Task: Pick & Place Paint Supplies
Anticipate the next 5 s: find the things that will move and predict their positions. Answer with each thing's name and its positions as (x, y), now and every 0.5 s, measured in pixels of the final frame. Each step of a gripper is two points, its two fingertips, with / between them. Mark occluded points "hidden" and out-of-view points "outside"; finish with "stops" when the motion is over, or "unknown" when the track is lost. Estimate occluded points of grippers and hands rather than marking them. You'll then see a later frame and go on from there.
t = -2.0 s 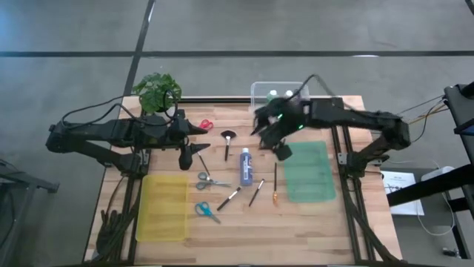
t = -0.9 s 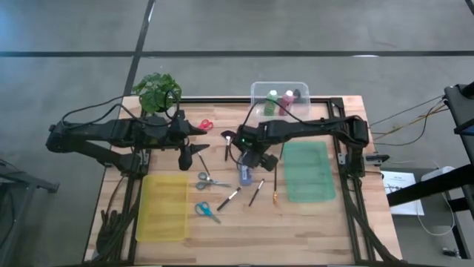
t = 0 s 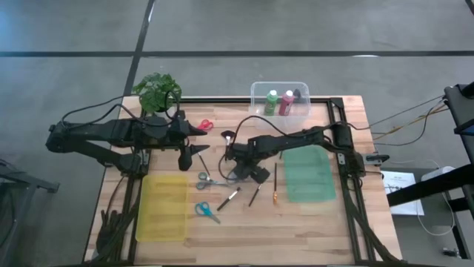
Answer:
blue paint bottle: (246, 167) (243, 162) (247, 165) (247, 166) (245, 166) (243, 164) (245, 163) (246, 155) (254, 155) (272, 164) (273, 168)
robot's left gripper: (207, 134)/(210, 146) (208, 134)/(210, 146) (208, 133)/(210, 146) (208, 133)/(210, 146) (208, 133)/(210, 146) (208, 133)/(211, 146) (209, 137)/(211, 149) (226, 155)/(227, 160) (236, 164)/(236, 165) (237, 162)/(237, 163) (226, 158)/(226, 159)
robot's right gripper: (246, 174)/(238, 165) (233, 171)/(230, 160) (255, 161)/(250, 150) (263, 162)/(258, 152) (259, 163)/(254, 154) (258, 161)/(256, 157) (261, 160)/(259, 155) (262, 152)/(261, 147) (260, 149)/(259, 144) (260, 149)/(260, 148) (269, 161)/(269, 161)

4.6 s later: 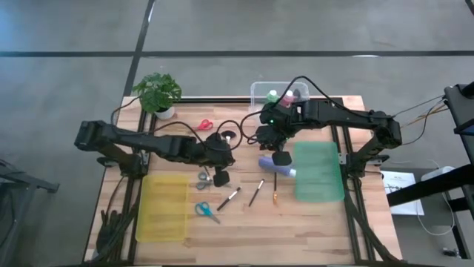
blue paint bottle: (276, 166) (272, 168) (268, 171) (267, 170) (266, 170) (266, 171) (264, 171) (261, 170) (259, 169) (258, 168) (257, 179)
orange-tipped paintbrush: (276, 184) (276, 184) (276, 184) (276, 184) (279, 184) (282, 184) (284, 184) stops
robot's left gripper: (235, 161)/(235, 162) (224, 158)/(224, 159) (219, 157)/(219, 158) stops
robot's right gripper: (261, 150)/(261, 150) (272, 168)/(272, 167) (277, 195)/(277, 187) (274, 186)/(278, 177) (275, 186)/(280, 177) (278, 189)/(282, 181) (275, 194)/(280, 185) (269, 192)/(274, 184) (265, 191)/(272, 184) (265, 187)/(270, 183) (266, 195)/(269, 192)

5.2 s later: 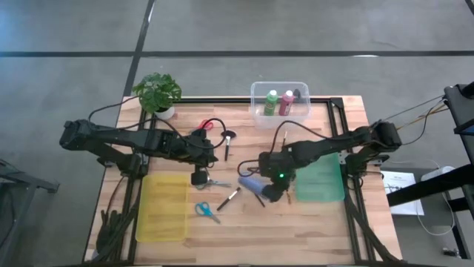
blue paint bottle: (256, 187) (285, 193) (287, 214) (301, 229) (307, 236) (303, 237) (301, 235) (307, 232) stops
robot's left gripper: (217, 160)/(217, 161) (217, 160)/(217, 161) (212, 161)/(212, 162) (191, 161)/(191, 162) (193, 160)/(193, 161) (196, 160)/(196, 161) (197, 160)/(197, 161) (201, 160)/(201, 161) stops
robot's right gripper: (272, 202)/(275, 199) (306, 204)/(308, 200) (304, 226)/(307, 222) (313, 234)/(317, 230) (327, 246)/(331, 242) (315, 245)/(319, 241) (313, 242)/(317, 238) (319, 239)/(324, 235) stops

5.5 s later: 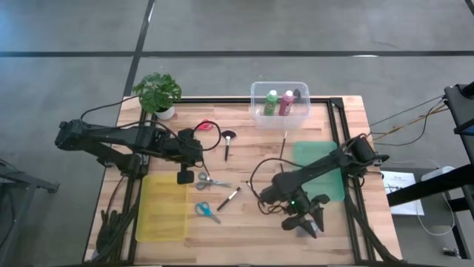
blue paint bottle: (309, 231) (309, 231) (309, 231) (309, 231) (309, 231) (309, 231) (309, 231) (303, 208) (292, 170) (282, 133) (277, 102)
robot's right gripper: (317, 238)/(323, 233) (317, 226)/(315, 217) (318, 234)/(314, 223) (318, 233)/(315, 219) (318, 232)/(315, 217) (315, 235)/(312, 219) (314, 233)/(311, 219) (313, 230)/(312, 223) (302, 213)/(302, 207) (285, 138)/(287, 133) (279, 92)/(283, 89)

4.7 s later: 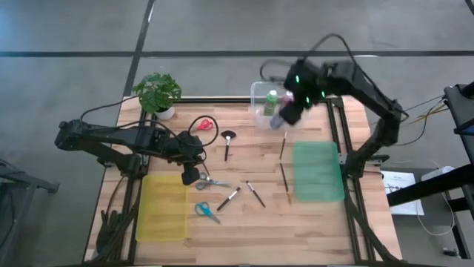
blue paint bottle: (282, 115) (274, 93) (284, 102) (293, 110) (288, 110) (285, 108) (283, 108) (282, 109) stops
robot's left gripper: (203, 162)/(203, 162) (203, 162)/(203, 162) (203, 162)/(203, 162) (203, 160)/(204, 161) (203, 160)/(203, 161) (203, 160)/(203, 161) (203, 160)/(203, 161) (203, 160)/(203, 161) (203, 160)/(204, 161) (215, 161)/(216, 163) (196, 125)/(199, 136)
robot's right gripper: (286, 111)/(289, 107) (279, 87)/(283, 85) (289, 95)/(293, 92) (291, 103)/(295, 100) (285, 104)/(289, 102) (282, 103)/(286, 102) (279, 103)/(284, 102) (278, 104)/(286, 102) (280, 103)/(287, 98) (285, 127)/(290, 117) (288, 133)/(293, 123)

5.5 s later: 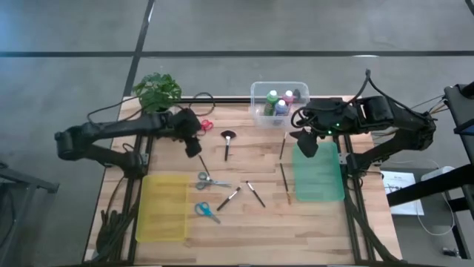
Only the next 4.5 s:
robot's left gripper: (196, 133)/(200, 140) (212, 130)/(213, 137) (206, 126)/(206, 133) (204, 128)/(204, 133) (207, 128)/(207, 134) (207, 131)/(207, 132) (207, 133)/(207, 133) (206, 155)/(206, 156) (182, 193)/(182, 193) (176, 198)/(178, 200)

